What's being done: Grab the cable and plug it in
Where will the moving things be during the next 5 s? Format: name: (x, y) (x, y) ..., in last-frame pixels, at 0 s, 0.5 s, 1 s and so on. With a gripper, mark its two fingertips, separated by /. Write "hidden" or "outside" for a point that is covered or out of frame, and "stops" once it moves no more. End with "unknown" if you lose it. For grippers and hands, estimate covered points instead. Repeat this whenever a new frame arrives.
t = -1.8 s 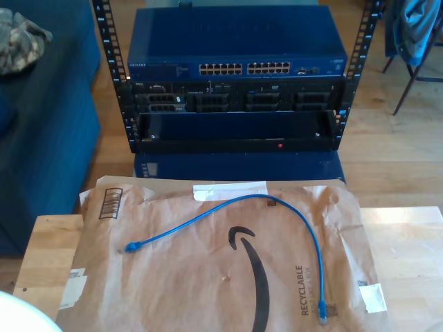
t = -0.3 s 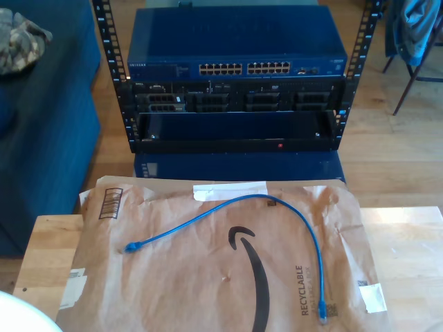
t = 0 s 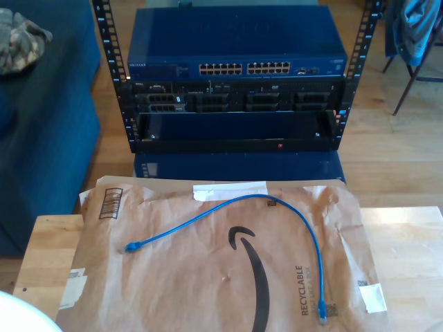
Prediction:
robot's left gripper: outside outside outside outside outside outside outside/(3, 280) (6, 320)/(18, 279) (13, 317)/(26, 276) stops
robot's right gripper: outside outside outside outside outside outside (243, 185)/(251, 222) (160, 198)/(168, 236) (143, 223)/(152, 256) (139, 228)/(146, 256) (143, 240)/(145, 246)

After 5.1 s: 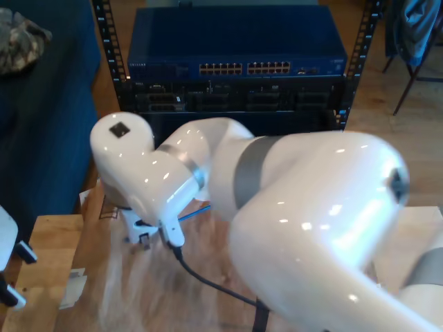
blue ethernet cable: (251, 232) (353, 234) (356, 229) (340, 224) (324, 214) (307, 209) (308, 205) (308, 199) stops
robot's left gripper: (16, 304)/(28, 263) (116, 222)/(122, 183) (157, 190)/(158, 155) (188, 127)/(193, 84) (227, 119)/(233, 75) (237, 117)/(246, 78) (247, 94)/(254, 54) (247, 95)/(254, 57) (248, 95)/(252, 71) (242, 89)/(245, 69) (243, 89)/(246, 70)
robot's right gripper: (143, 231)/(145, 237) (272, 177)/(272, 184) (290, 157)/(290, 165) (273, 140)/(272, 148) (261, 111)/(260, 118) (267, 104)/(265, 111) (271, 100)/(269, 106) (272, 91)/(270, 97) (274, 87)/(273, 93) (273, 90)/(272, 96) (273, 90)/(271, 97)

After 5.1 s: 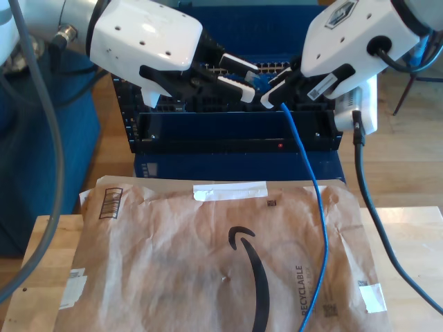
blue ethernet cable: (308, 200) (307, 200) (306, 200) (302, 198) (292, 190) (294, 181) (289, 175) (293, 173) stops
robot's left gripper: (244, 88)/(246, 71) (244, 88)/(247, 73) (246, 84)/(247, 74) (246, 82)/(247, 77) (221, 62)/(222, 59) (206, 62)/(208, 64) (206, 53)/(209, 55) (202, 56)/(206, 58) (200, 50)/(204, 53) (197, 45)/(202, 47) (198, 46)/(203, 48)
robot's right gripper: (272, 91)/(271, 97) (272, 91)/(270, 98) (272, 91)/(270, 97) (274, 87)/(271, 103) (287, 37)/(291, 100) outside/(318, 58) (273, 17)/(265, 99) (252, 8)/(245, 95) (233, 29)/(229, 87) (231, 34)/(228, 81) (229, 32)/(225, 72)

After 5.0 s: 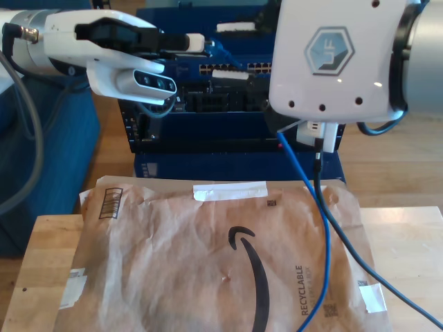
blue ethernet cable: (293, 170) (304, 170) (333, 179) (356, 195) (372, 210) (388, 226) (399, 229) (406, 225) (376, 222) (351, 216) (351, 215)
robot's left gripper: (198, 46)/(203, 48) (183, 35)/(204, 45) (139, 51)/(160, 66) (23, 212)/(36, 187) outside outside outside outside outside stops
robot's right gripper: (228, 33)/(225, 71) (222, 47)/(221, 58) (240, 71)/(239, 79) (307, 94)/(305, 101) (311, 127)/(310, 133) (322, 143)/(320, 149) (335, 148)/(334, 154) (353, 138)/(351, 144) (308, 132)/(307, 137) (291, 97)/(291, 102) (289, 98)/(288, 104)

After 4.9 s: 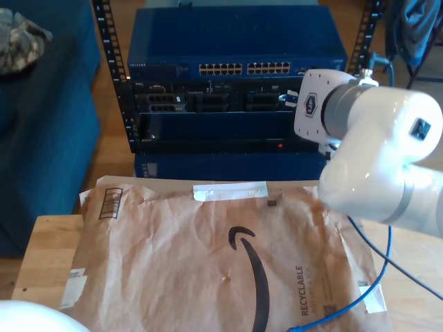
blue ethernet cable: (353, 214) (347, 216) (339, 215) (339, 212) (339, 211) (338, 210) (334, 204) (328, 195) (325, 187) (324, 183) (323, 181)
robot's right gripper: (295, 97)/(294, 103) (278, 104)/(278, 109) (267, 102)/(268, 108) (275, 83)/(275, 88) (283, 110)/(283, 115) (289, 97)/(288, 101) (292, 90)/(291, 94) (282, 84)/(282, 87) (290, 81)/(289, 84) (287, 79)/(286, 82) (289, 76)/(288, 80)

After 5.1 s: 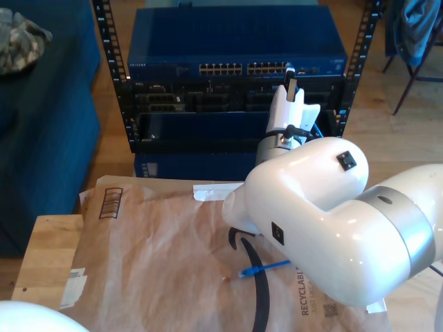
blue ethernet cable: (323, 181) (322, 182) (321, 181) (321, 180) (320, 180) (319, 180) (318, 180) (317, 181) (314, 183) stops
robot's right gripper: (289, 76)/(288, 79) (286, 78)/(285, 81) (285, 73)/(284, 77) (289, 74)/(288, 78) (288, 74)/(287, 77) (284, 74)/(283, 77) (283, 73)/(281, 76) (279, 67)/(276, 77) (279, 72)/(275, 101) (357, 83)/(358, 123) outside

